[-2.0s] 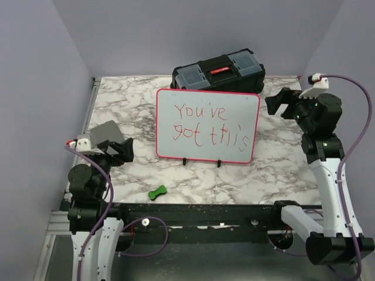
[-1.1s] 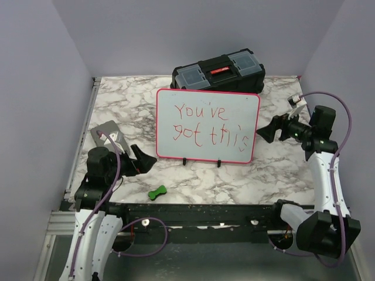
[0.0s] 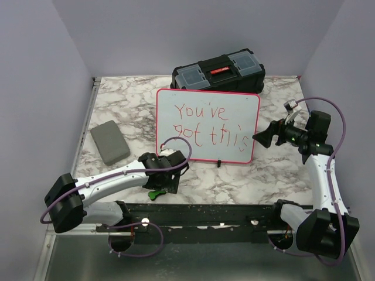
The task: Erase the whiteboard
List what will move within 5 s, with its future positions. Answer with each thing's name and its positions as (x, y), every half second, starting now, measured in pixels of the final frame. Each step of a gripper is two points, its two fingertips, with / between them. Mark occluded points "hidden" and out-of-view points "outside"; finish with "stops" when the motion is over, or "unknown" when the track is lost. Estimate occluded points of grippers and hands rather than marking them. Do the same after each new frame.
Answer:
green bone-shaped eraser: (157, 192) (160, 190) (162, 188) (164, 187) (166, 187) (167, 187) (164, 190) (164, 191) (163, 192) (164, 185) (167, 178)
robot's left gripper: (155, 188)/(171, 192) (153, 194)/(167, 197) (161, 188)/(171, 189) (161, 181)/(173, 183) (160, 183)/(172, 185) (162, 187)/(174, 188) (159, 186)/(171, 187) (161, 184)/(174, 186) (164, 190)/(168, 191) (166, 180)/(169, 180) (168, 175)/(176, 175)

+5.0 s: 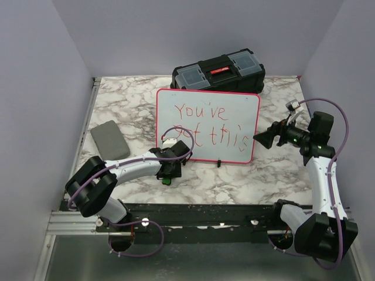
green bone-shaped eraser: (168, 177) (168, 177) (169, 172) (170, 162) (168, 153) (164, 154) (164, 154) (164, 154) (166, 144) (169, 132) (174, 114)
robot's left gripper: (168, 175)/(176, 175) (169, 175)/(174, 175) (170, 175)/(173, 175) (172, 163)/(174, 163) (171, 152)/(173, 153) (167, 153)/(169, 154) (166, 152)/(168, 153) (167, 153)/(168, 154) (167, 153)/(169, 154) (170, 134)/(172, 134) (177, 112)/(179, 113)
robot's right gripper: (255, 135)/(268, 128) (255, 135)/(268, 128) (255, 135)/(269, 128) (256, 135)/(269, 128) (256, 128)/(268, 118) (261, 125)/(270, 120) (260, 125)/(267, 122) (248, 126)/(253, 122) (247, 125)/(247, 124) (247, 126)/(247, 126) (247, 128)/(247, 127)

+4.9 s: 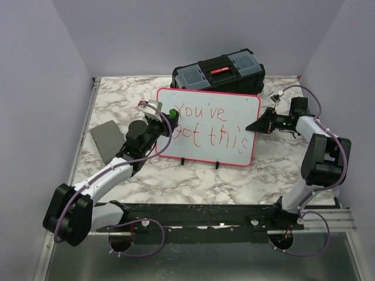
green bone-shaped eraser: (174, 117) (175, 106) (177, 106) (179, 106) (177, 104) (178, 104) (182, 105) stops
robot's left gripper: (176, 116)/(178, 116) (176, 101)/(178, 102) (177, 105)/(179, 105) (180, 105)/(181, 105) (175, 103)/(177, 103) (177, 103)/(179, 104) (183, 105)/(185, 106) (178, 105)/(180, 105) (178, 105)/(180, 105) (178, 101)/(180, 101) (182, 104)/(184, 104)

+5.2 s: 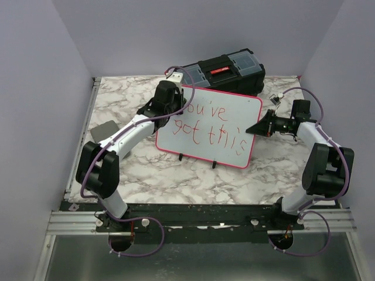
green bone-shaped eraser: (182, 105) (181, 111) (182, 107) (182, 104) (178, 104) (181, 101) (181, 104) (185, 106) (187, 107) (190, 104) (188, 102)
robot's left gripper: (182, 104)/(184, 104) (181, 109)/(183, 109) (182, 102)/(184, 102) (182, 101)/(184, 102) (179, 105)/(181, 105) (181, 97)/(182, 97) (182, 106)/(184, 106) (181, 99)/(182, 99) (186, 107)/(188, 107) (181, 98)/(183, 98) (187, 106)/(189, 106)

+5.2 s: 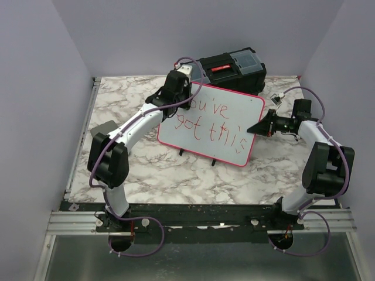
green bone-shaped eraser: (187, 101) (187, 107) (184, 108) (183, 111) (176, 109) (187, 107) (188, 106) (188, 105) (188, 103) (188, 101) (188, 99)
robot's left gripper: (187, 99)/(189, 99) (187, 108)/(189, 108) (183, 102)/(185, 103) (185, 112)/(187, 113) (175, 105)/(177, 105) (188, 107)/(190, 108) (189, 97)/(191, 97) (190, 105)/(192, 105) (187, 100)/(189, 100) (189, 100)/(191, 101) (189, 96)/(191, 96)

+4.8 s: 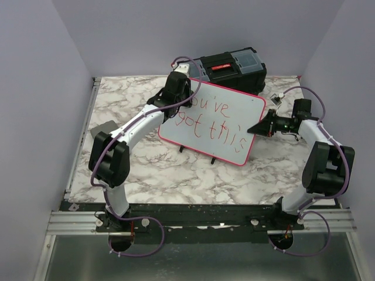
green bone-shaped eraser: (188, 99) (189, 102) (190, 101) (189, 98) (193, 112) (189, 95) (196, 104) (195, 107) (194, 100) (198, 104) (202, 95)
robot's left gripper: (188, 96)/(190, 96) (191, 101)/(193, 101) (190, 101)/(192, 101) (193, 96)/(194, 96) (194, 110)/(196, 110) (189, 92)/(190, 92) (199, 104)/(200, 105) (194, 105)/(196, 105) (195, 94)/(196, 95) (198, 105)/(199, 106) (205, 92)/(207, 93)

